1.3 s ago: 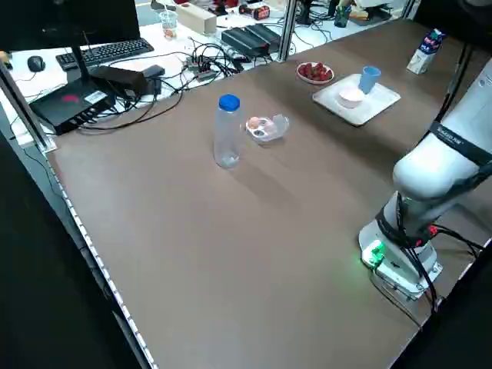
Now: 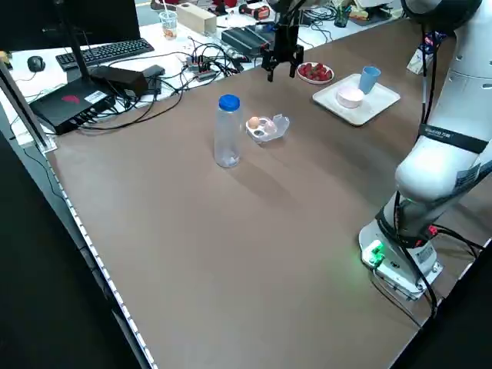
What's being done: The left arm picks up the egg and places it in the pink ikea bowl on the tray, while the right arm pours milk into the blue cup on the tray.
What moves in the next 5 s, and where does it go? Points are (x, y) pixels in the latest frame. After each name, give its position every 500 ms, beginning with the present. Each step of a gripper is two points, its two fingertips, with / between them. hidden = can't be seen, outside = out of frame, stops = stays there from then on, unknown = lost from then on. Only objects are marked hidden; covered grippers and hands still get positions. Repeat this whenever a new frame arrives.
left gripper: (270, 81)/(292, 77) (261, 95)/(282, 90) (253, 108)/(272, 103) (245, 121)/(263, 115) (246, 124)/(262, 118) (247, 127)/(262, 122) stops
right gripper: (431, 34)/(442, 41) (429, 36)/(440, 43) (428, 39)/(438, 46) (426, 42)/(437, 49) stops

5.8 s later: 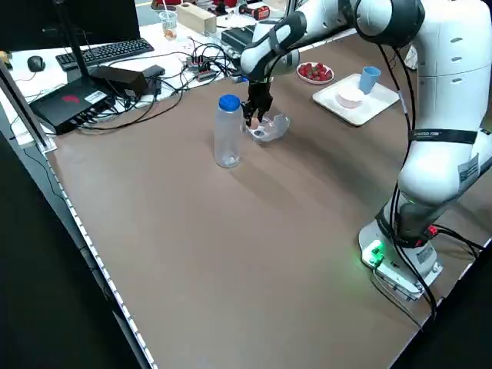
brown egg: (254, 123) (254, 123) (254, 122) (271, 111) (300, 91) (329, 72) (340, 76) (347, 86) (348, 93) (348, 98) (348, 98)
blue and white milk carton: (421, 48) hidden hidden hidden hidden (403, 36) hidden hidden hidden hidden hidden
left gripper: (248, 127)/(260, 122) (248, 126)/(260, 122) (248, 126)/(259, 121) (266, 113)/(276, 109) (296, 93)/(304, 89) (326, 73)/(332, 69) (338, 77)/(343, 73) (345, 86)/(349, 82) (336, 82)/(340, 77) (324, 72)/(332, 67) (313, 49)/(327, 47)
right gripper: (421, 40)/(431, 47) (417, 36)/(427, 43) (413, 32)/(424, 39) (408, 29)/(419, 37) (403, 28)/(413, 37) (398, 27)/(408, 38) (394, 28)/(403, 39) (390, 30)/(399, 41) (391, 28)/(400, 39) (395, 25)/(405, 36) (405, 23)/(417, 33)

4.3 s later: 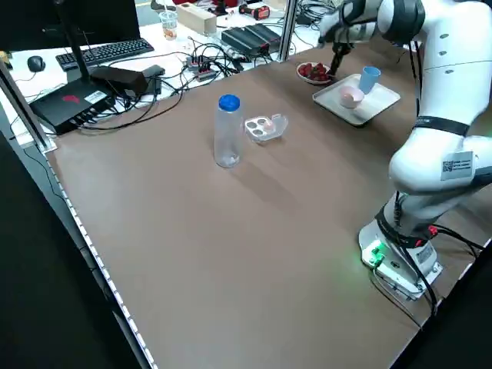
blue and white milk carton: hidden hidden hidden (426, 33) (425, 36) (424, 43) (423, 48) stops
left gripper: (328, 79)/(334, 74) (317, 56)/(329, 53) (305, 34)/(324, 33) (298, 18)/(322, 19) (297, 19)/(322, 19) (293, 22)/(317, 20) (290, 24)/(313, 21) stops
right gripper: (392, 26)/(401, 37) (402, 24)/(413, 34) (412, 22)/(425, 31) (419, 22)/(434, 30) (421, 27)/(436, 34) (421, 34)/(434, 42) (420, 39)/(433, 47) (420, 42)/(433, 49) stops

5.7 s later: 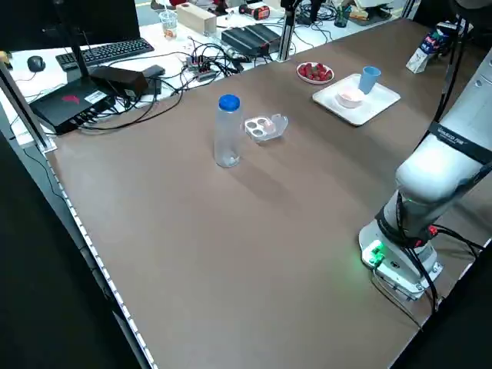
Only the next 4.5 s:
right gripper: (423, 40)/(439, 50) (426, 36)/(443, 46) (428, 25)/(445, 34) (429, 12)/(446, 20) outside outside outside outside outside outside

